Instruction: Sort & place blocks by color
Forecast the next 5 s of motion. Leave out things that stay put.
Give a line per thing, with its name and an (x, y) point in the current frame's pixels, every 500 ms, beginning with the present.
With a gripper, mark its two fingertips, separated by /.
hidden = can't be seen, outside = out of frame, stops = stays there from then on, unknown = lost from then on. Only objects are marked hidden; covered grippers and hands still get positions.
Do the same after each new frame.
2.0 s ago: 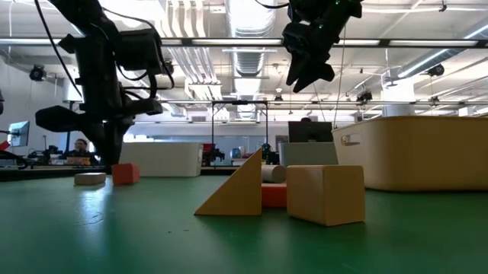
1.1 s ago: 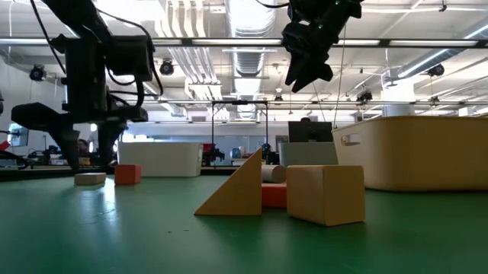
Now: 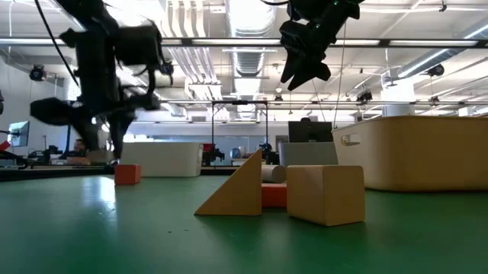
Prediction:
flat natural wood block: (100, 156) (156, 119) hidden hidden hidden hidden hidden hidden hidden hidden hidden
robot's left gripper: (100, 157)/(114, 155) (153, 119)/(161, 117) (163, 150)/(171, 149) (164, 133)/(177, 128) (144, 77)/(163, 62) outside outside outside outside outside outside
robot's right gripper: (283, 83)/(289, 89) (280, 81)/(286, 88) (280, 82)/(287, 89) (279, 82)/(286, 88) (265, 69)/(270, 74) stops

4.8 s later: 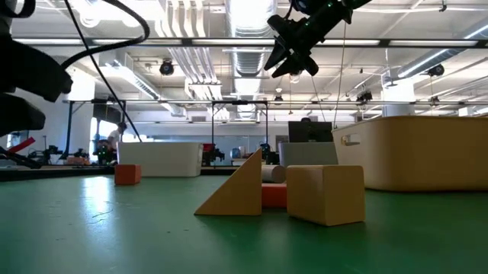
red block: hidden (1, 180) (94, 94) (168, 24) hidden hidden hidden (302, 42) (383, 104) hidden hidden
robot's left gripper: outside outside (86, 107)/(81, 101) (185, 30)/(186, 21) outside outside outside (209, 40)/(212, 12) (201, 58)/(206, 33) (201, 59)/(206, 34) (200, 49)/(206, 23)
robot's right gripper: (266, 69)/(272, 76) (266, 69)/(272, 75) (259, 47)/(264, 55) outside outside outside outside (269, 31)/(269, 43) (379, 112)/(378, 119) (367, 117)/(368, 131) (304, 93)/(316, 106)

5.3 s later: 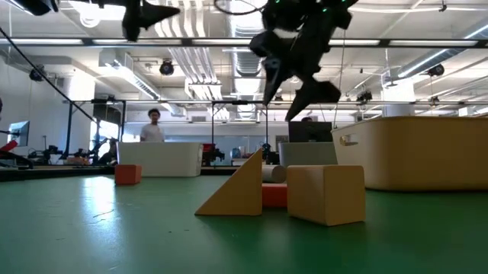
natural wood cylinder: (272, 174) (272, 174) (273, 174) (274, 170) (251, 123) (210, 40) (192, 9) (187, 15) (183, 29) (175, 72) (176, 121)
robot's left gripper: (179, 10)/outside outside (170, 7)/outside (173, 10)/outside (174, 17)/outside (191, 12)/outside (208, 4)/outside outside (207, 4)/outside (175, 92)/(181, 88) (184, 135)/(190, 133)
robot's right gripper: (267, 107)/(286, 120) (259, 148)/(281, 154) (263, 159)/(283, 163) (269, 180)/(281, 180) (243, 134)/(251, 137) outside/(200, 9) (184, 1)/(187, 12) outside/(187, 8) (191, 1)/(199, 24) (255, 36)/(265, 51) (263, 42)/(271, 54)

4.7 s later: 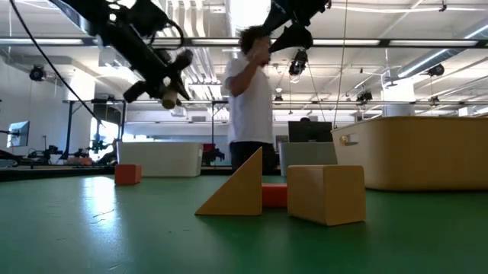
natural wood cylinder: (170, 97) (180, 137) hidden hidden hidden hidden hidden hidden hidden hidden hidden
robot's left gripper: (179, 103)/(185, 100) (186, 142)/(192, 140) (189, 122)/(202, 114) (213, 53)/(221, 38) (218, 48)/(226, 31) (225, 64)/(230, 50) (204, 40)/(207, 21) outside (153, 95)/(151, 92) (165, 98)/(163, 97) (176, 63)/(167, 51)
robot's right gripper: (260, 38)/(269, 51) (266, 45)/(273, 56) (263, 54)/(269, 64) (243, 68)/(246, 74) (240, 82)/(243, 87) (261, 72)/(264, 78) outside/(288, 5) outside (303, 53)/(302, 56) (272, 46)/(272, 46) outside

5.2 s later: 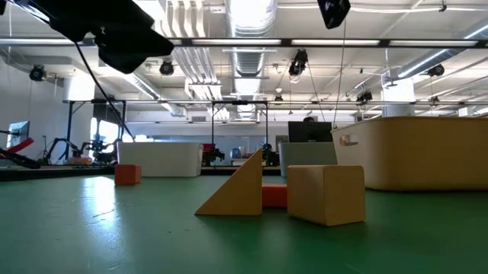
yellow triangular block: (238, 190) (238, 190) (241, 190) (254, 190) (251, 187) (257, 181) (246, 124) (228, 53) (217, 15) (216, 21) (216, 20)
flat red rectangular block: (268, 196) (268, 196) (268, 196) (268, 196) (259, 181) (264, 176) (267, 179) (269, 183) stops
robot's left gripper: (173, 48)/(157, 27) (191, 115)/(175, 96) (227, 138)/(216, 134) (259, 176)/(257, 170) (237, 198)/(238, 198) (246, 188)/(248, 191) (250, 160)/(255, 162) (235, 32)/(237, 26) (214, 27)/(216, 20) (213, 33)/(214, 25) (213, 33)/(214, 25)
robot's right gripper: outside (272, 26)/(272, 26) (264, 12)/(264, 12) (267, 19)/(267, 19) (267, 20)/(267, 20) (267, 20)/(267, 20) (294, 40)/(294, 40) outside outside outside outside

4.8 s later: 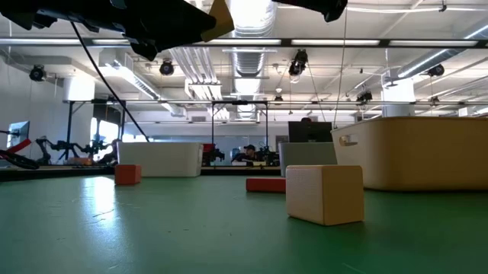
yellow triangular block: (215, 21) (216, 17) (218, 13) (220, 12) (243, 44) (293, 115) hidden hidden hidden hidden hidden
robot's left gripper: (213, 33)/(214, 25) (213, 32)/(214, 24) (215, 25)/(217, 17) (215, 21)/(217, 12) (213, 24)/(216, 3) (195, 56)/(203, 53) (177, 73)/(189, 73) (173, 67)/(188, 66) (171, 50)/(187, 48) (173, 75)/(189, 69) (153, 123)/(176, 114)
robot's right gripper: outside outside outside/(231, 5) outside/(215, 1) (233, 26)/(235, 31) (296, 124)/(301, 124) (303, 144)/(308, 143) (303, 143)/(310, 142) (304, 128)/(312, 126) (291, 104)/(296, 107) (281, 91)/(284, 95)

